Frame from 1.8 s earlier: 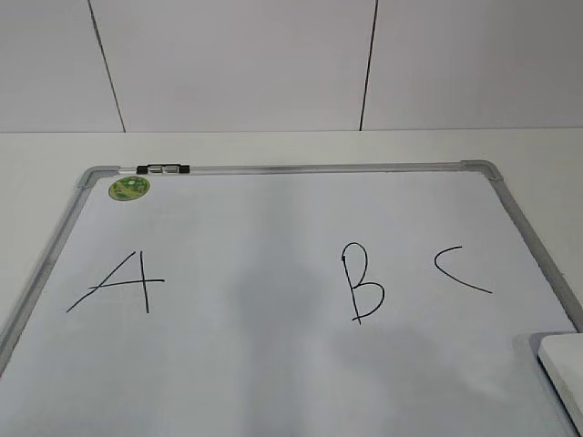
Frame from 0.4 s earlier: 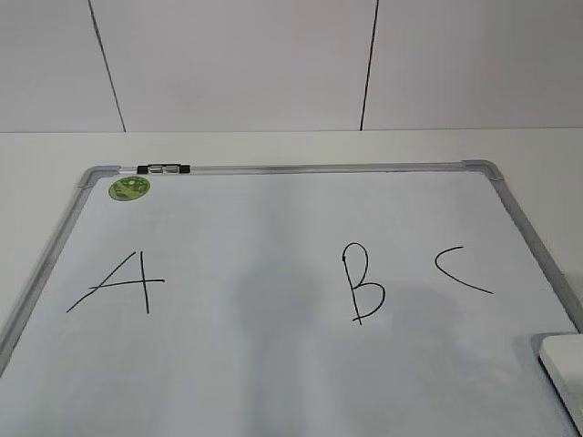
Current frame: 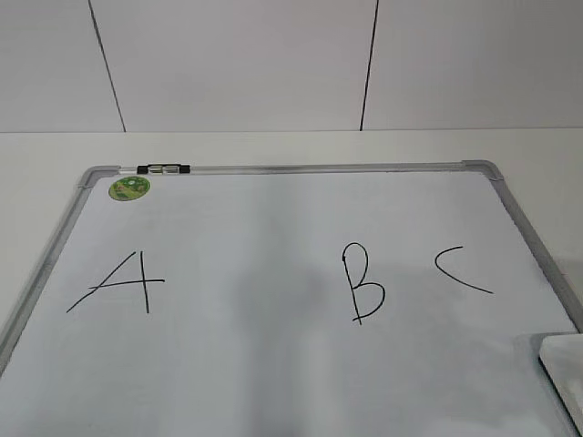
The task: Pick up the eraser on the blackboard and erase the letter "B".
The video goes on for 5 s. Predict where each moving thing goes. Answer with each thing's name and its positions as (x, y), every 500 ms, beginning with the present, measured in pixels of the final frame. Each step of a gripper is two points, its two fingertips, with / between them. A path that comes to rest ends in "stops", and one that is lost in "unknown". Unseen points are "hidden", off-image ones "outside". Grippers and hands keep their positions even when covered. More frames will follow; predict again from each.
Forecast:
robot's left gripper: outside outside outside (13, 216)/(36, 215) (50, 211)/(72, 211) (55, 236)/(71, 236) (56, 244)/(72, 245) (64, 255)/(79, 255) (71, 257)/(72, 257) stops
robot's right gripper: outside outside outside outside outside outside outside outside outside (581, 338)/outside outside

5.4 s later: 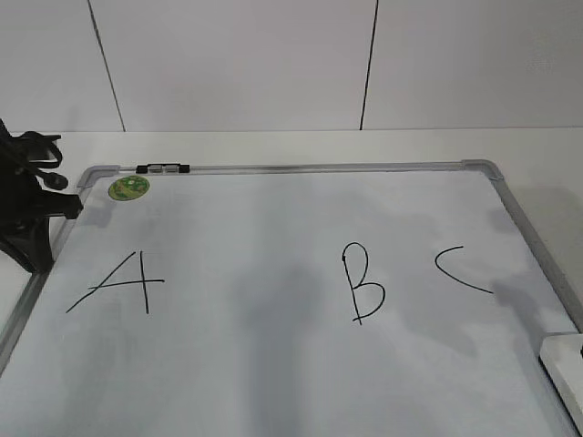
white rectangular eraser: (572, 375) (572, 375) (572, 375) (572, 375) (572, 375) (574, 373) (548, 343) (522, 311) (453, 287) (380, 278) (378, 283)
robot's right gripper: outside (579, 405)/outside (573, 414)/outside (574, 407)/outside (571, 417)/outside (574, 419)/outside (579, 416)/outside (536, 318)/outside (401, 299)/(456, 288) (344, 276)/(392, 266) (344, 289)/(390, 278)

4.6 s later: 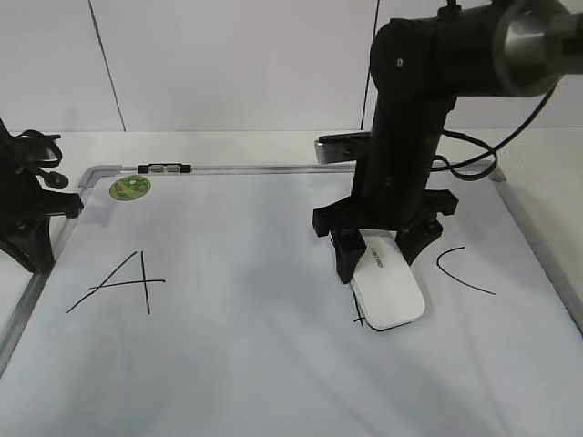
robot's right gripper: (344, 279)/(392, 269) (344, 289)/(390, 278) (339, 285)/(392, 273) (340, 271)/(392, 258) (343, 270)/(391, 257) (345, 266)/(392, 253) (340, 266)/(390, 253) (330, 257)/(381, 246) (338, 218)/(389, 210) (370, 251)/(422, 238) (361, 249)/(411, 236)

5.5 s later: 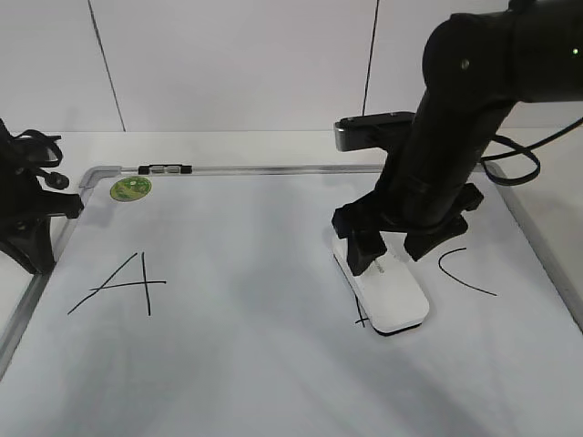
white rectangular eraser: (380, 282) (380, 282) (380, 282) (380, 282) (385, 295) (377, 308) (368, 313) (383, 295) (401, 273) (312, 271) (330, 242)
robot's right gripper: (352, 270)/(404, 256) (341, 267)/(392, 254) (345, 278)/(396, 264) (347, 290)/(397, 277) (352, 296)/(400, 283) (349, 311)/(399, 301) (336, 327)/(384, 306) (342, 320)/(390, 302) (375, 276)/(423, 268) (287, 275)/(332, 260) (288, 255)/(332, 247)

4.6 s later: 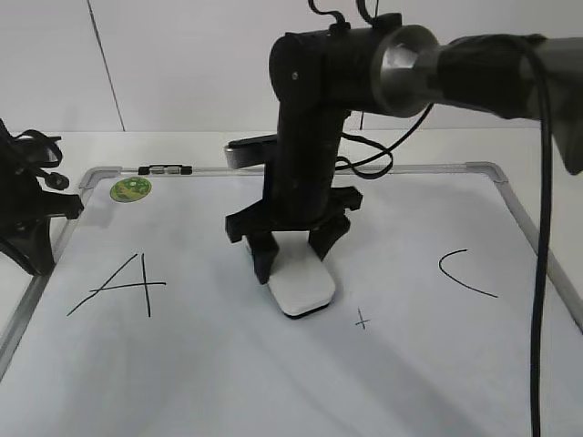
white rectangular eraser: (291, 271) (339, 235) (358, 199) (355, 258) (341, 304) (342, 317) (339, 323) (332, 329) (342, 320) (387, 266) (419, 203)
robot's right gripper: (263, 278)/(309, 263) (318, 237)/(361, 234) (339, 187)/(384, 186) (327, 257)/(377, 244) (295, 307)/(344, 285) (305, 332)/(352, 307) (354, 304)/(400, 288) (307, 338)/(353, 313) (307, 334)/(354, 310) (369, 279)/(416, 267) (376, 201)/(424, 190)

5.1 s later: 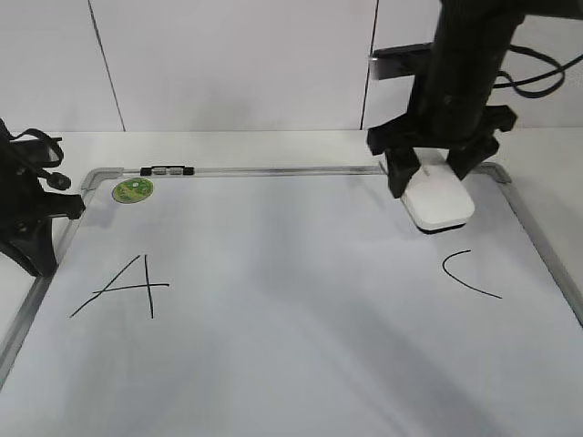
white rectangular eraser: (426, 187) (549, 161) (544, 221) (539, 227) (530, 236) (531, 252) (531, 252) (527, 254) stops
robot's left gripper: (75, 261)/(77, 261) (75, 262)/(77, 262) (75, 262)/(77, 262) (76, 262)/(77, 262) (75, 262)/(77, 262) (75, 262)/(77, 262) (75, 262)/(77, 262) (75, 263)/(77, 262) (76, 263)/(77, 263) (75, 263)/(78, 263) (51, 240)/(83, 239)
robot's right gripper: (394, 193)/(442, 183) (513, 155)/(570, 152) (514, 224)/(568, 221) (508, 228)/(560, 224) (502, 238)/(553, 233) (504, 255)/(553, 250) (503, 254)/(552, 249) (500, 255)/(554, 250) (503, 220)/(559, 215) (489, 150)/(543, 150) (517, 90)/(576, 92)

